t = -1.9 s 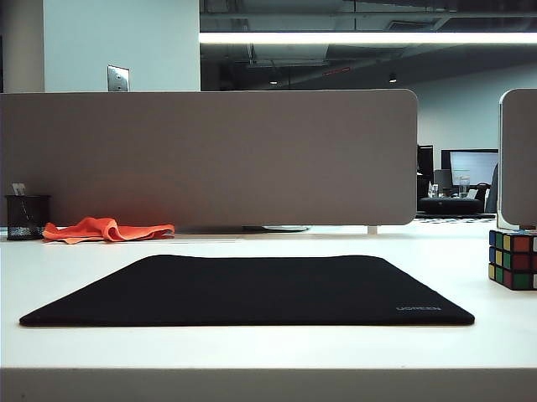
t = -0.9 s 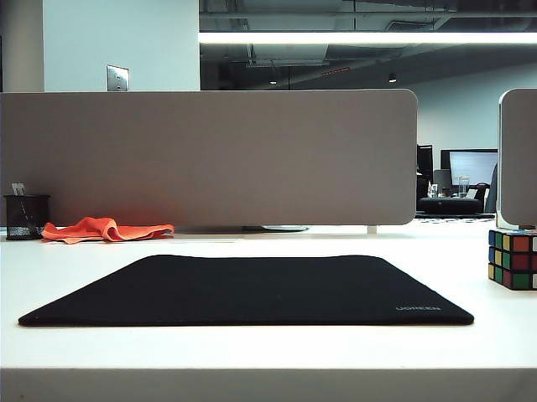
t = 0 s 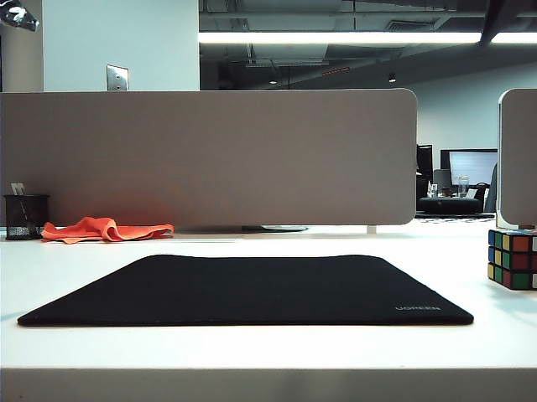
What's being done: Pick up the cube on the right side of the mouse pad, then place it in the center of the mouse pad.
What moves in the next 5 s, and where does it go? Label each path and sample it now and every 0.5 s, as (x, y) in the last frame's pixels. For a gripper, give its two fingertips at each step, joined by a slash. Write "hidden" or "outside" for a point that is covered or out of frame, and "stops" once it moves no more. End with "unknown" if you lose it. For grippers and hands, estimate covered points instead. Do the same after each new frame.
Rubik's cube: (521, 260) (521, 260) (521, 260) (521, 260) (518, 257) (502, 213) (460, 94) (355, 92) (291, 182) (272, 236) (266, 248)
robot's left gripper: outside/(30, 26) (13, 51)/(56, 12) (72, 56)/(110, 15) (70, 62)/(108, 21) (71, 62)/(108, 21) (70, 62)/(108, 21) (58, 68)/(101, 35) (45, 87)/(87, 60) (41, 92)/(84, 66) (37, 99)/(80, 72) (37, 98)/(80, 72)
robot's right gripper: (479, 52)/outside (506, 180)/outside (498, 228)/outside (493, 256)/outside (492, 250)/outside (488, 219)/outside (450, 80)/(497, 87) (330, 73)/(369, 81) (269, 170)/(309, 173) (251, 226)/(290, 225) (244, 233)/(291, 233)

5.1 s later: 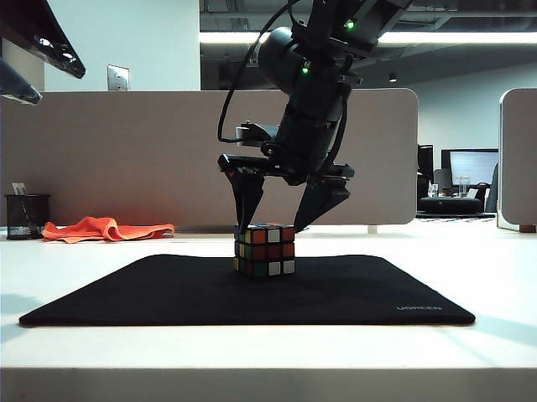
robot's left gripper: (37, 98)/(80, 72) (39, 97)/(77, 73) (55, 85)/(55, 85) outside outside outside outside outside outside outside outside
robot's right gripper: (242, 235)/(295, 234) (287, 113)/(300, 114) (394, 29)/(394, 29) outside outside outside outside outside outside stops

